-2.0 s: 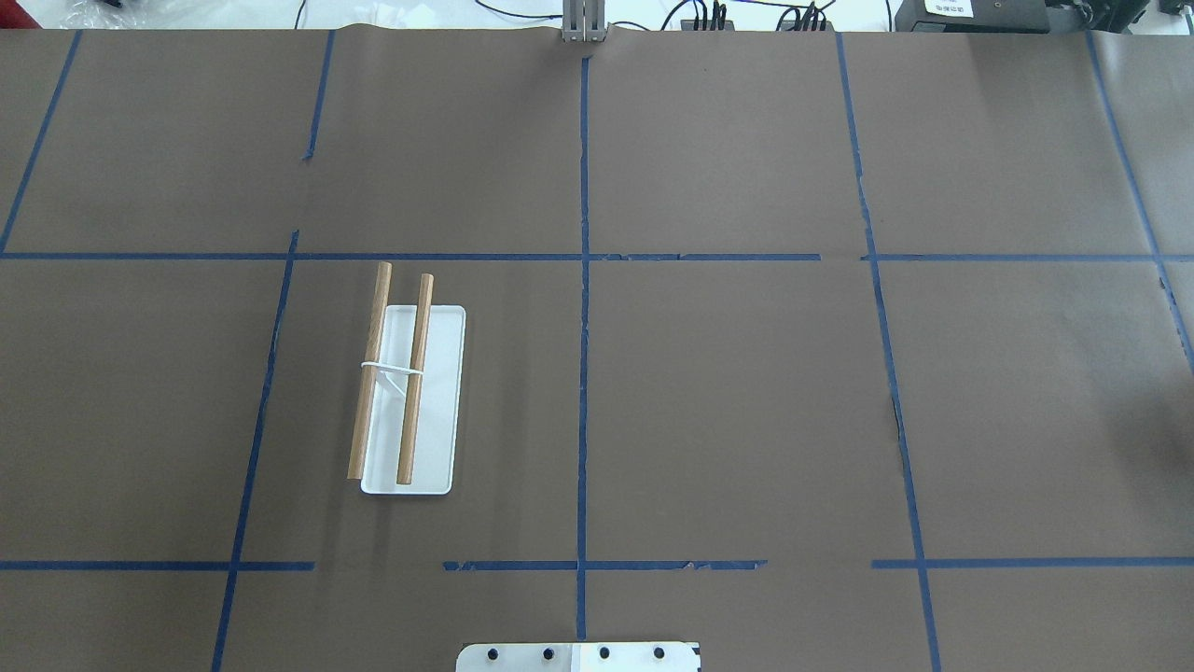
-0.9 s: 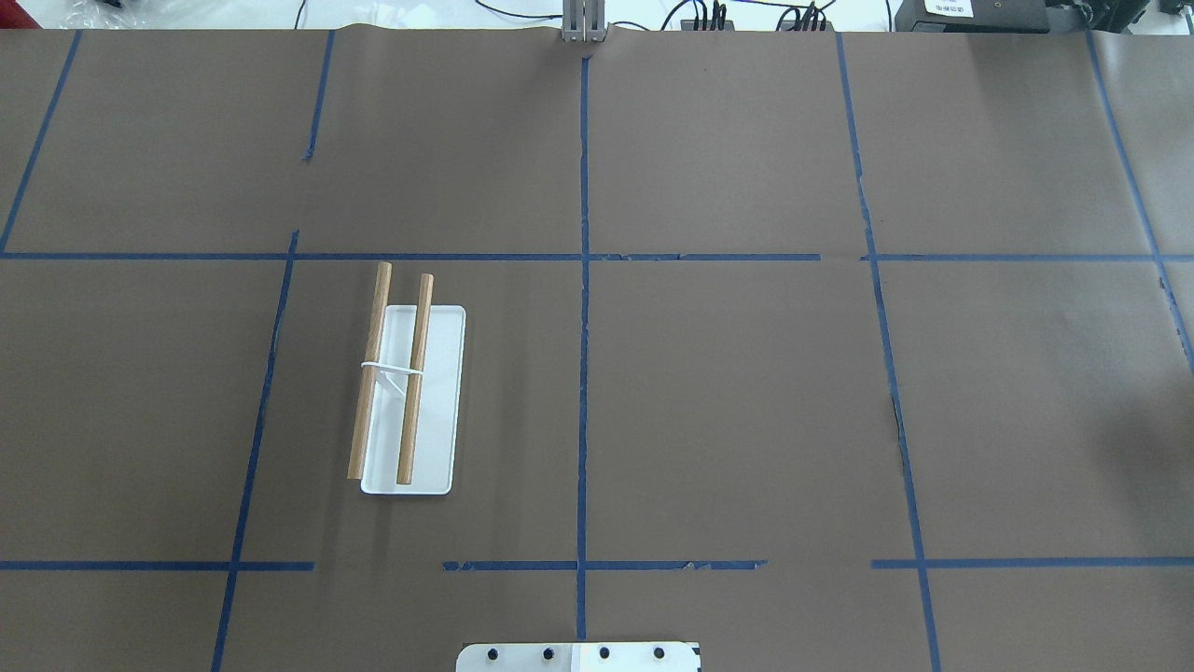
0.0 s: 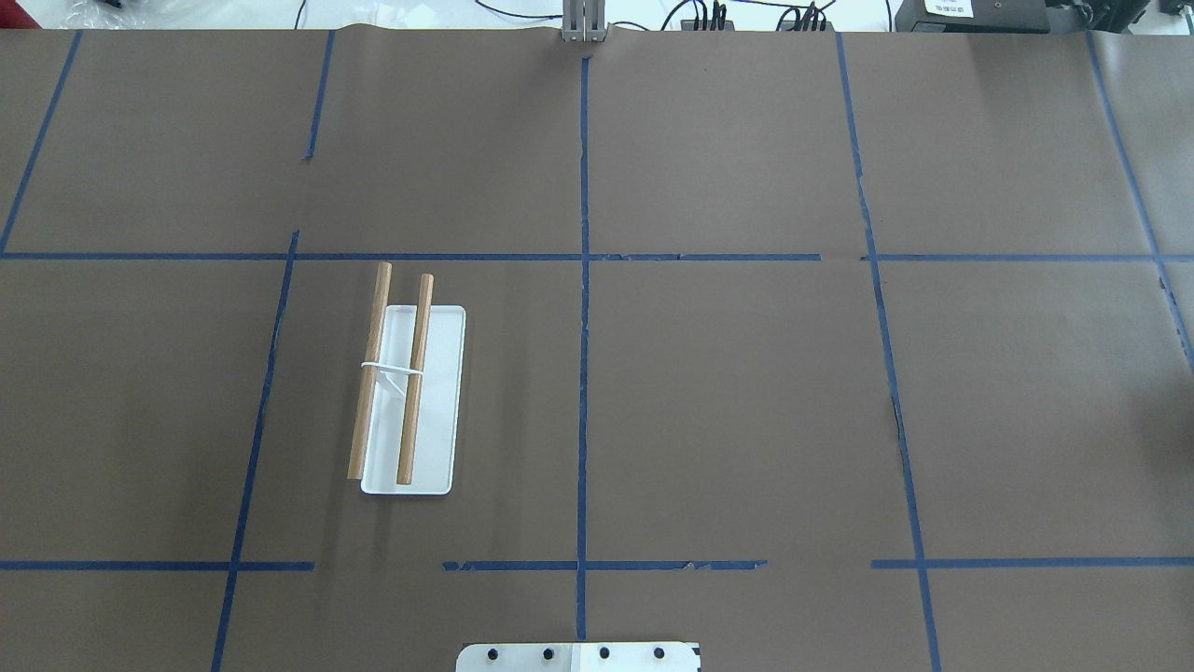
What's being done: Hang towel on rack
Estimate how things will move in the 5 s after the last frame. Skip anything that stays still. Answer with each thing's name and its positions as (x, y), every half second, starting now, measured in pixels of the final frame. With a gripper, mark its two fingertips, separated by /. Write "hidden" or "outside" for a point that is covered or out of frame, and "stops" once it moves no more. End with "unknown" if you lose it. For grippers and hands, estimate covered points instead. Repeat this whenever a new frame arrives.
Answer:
purple towel: hidden hidden hidden hidden (1190, 301) (1109, 236) (909, 218) (758, 238) (624, 279) (577, 293) (573, 293)
robot's left gripper: outside outside outside outside outside outside (9, 135)/(65, 132) (217, 157)/(281, 123) (384, 226)/(449, 179) (455, 250)/(514, 195) (490, 263)/(547, 205)
robot's right gripper: outside outside outside outside outside (1172, 208)/(1173, 206) (961, 192)/(962, 191) (776, 218)/(778, 217) (647, 263)/(648, 261) (597, 278)/(599, 276) (591, 277)/(593, 275)

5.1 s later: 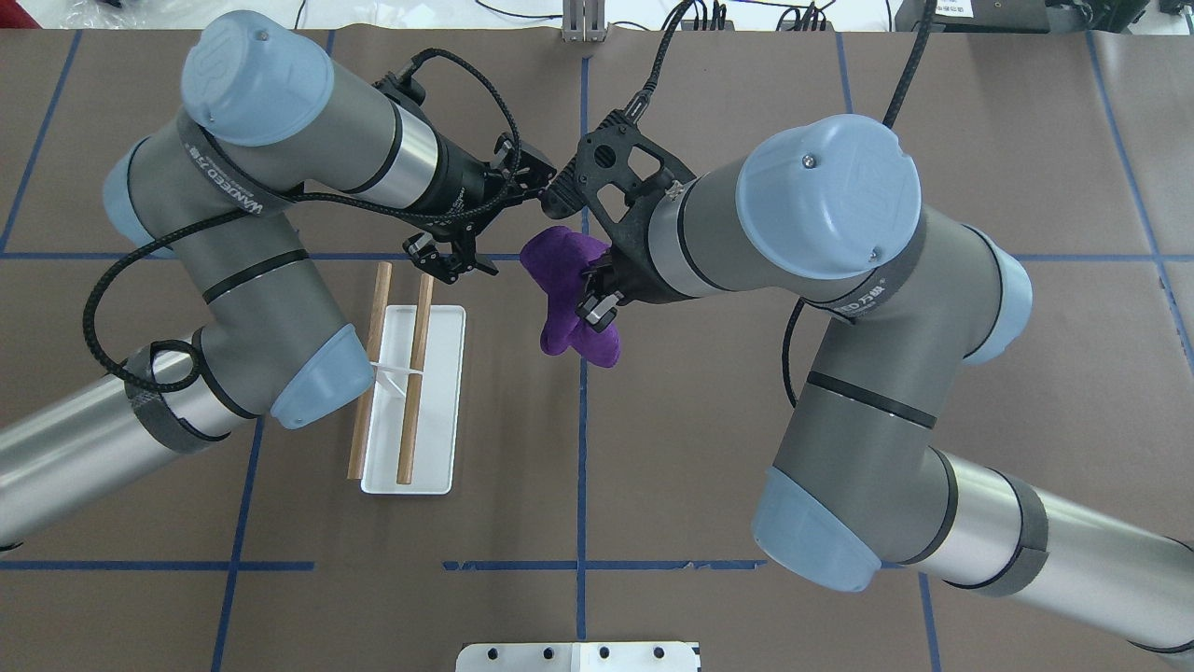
purple towel: (573, 293) (574, 297) (576, 300) (577, 300) (578, 297) (575, 300) (550, 306) (483, 322) (422, 334) (393, 329) (387, 326)
robot's left gripper: (498, 268)/(555, 210) (525, 267)/(566, 226) (537, 263)/(561, 240) (544, 254)/(546, 253) (542, 251)/(543, 249) (541, 249)/(542, 248) (532, 252)/(534, 251) (457, 273)/(458, 272) (368, 308)/(370, 307) (330, 306)/(331, 305) (315, 307)/(340, 298)
robot's right gripper: (591, 278)/(593, 275) (590, 278)/(592, 276) (590, 278)/(592, 275) (594, 279)/(596, 276) (608, 282)/(609, 280) (616, 295)/(619, 291) (643, 313)/(685, 264) (729, 288)/(781, 232) (792, 267)/(838, 210) (831, 244)/(873, 187) (835, 242)/(878, 185)

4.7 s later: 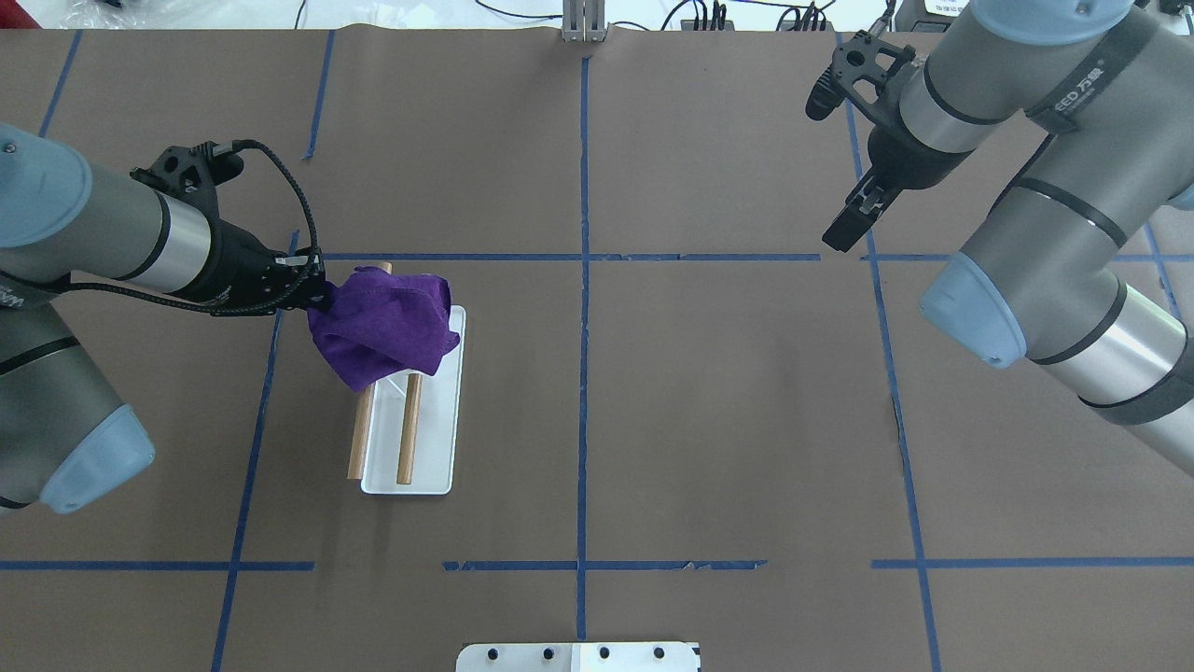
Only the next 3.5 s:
robot's left gripper: (325, 304)/(327, 304) (300, 309)/(351, 291) (282, 306)/(350, 283) (166, 237)/(238, 230) outside/(32, 238) outside outside outside
robot's right gripper: (834, 242)/(876, 186) (836, 242)/(879, 185) (848, 243)/(891, 187) (955, 219)/(1008, 174) (1172, 231)/outside outside outside outside

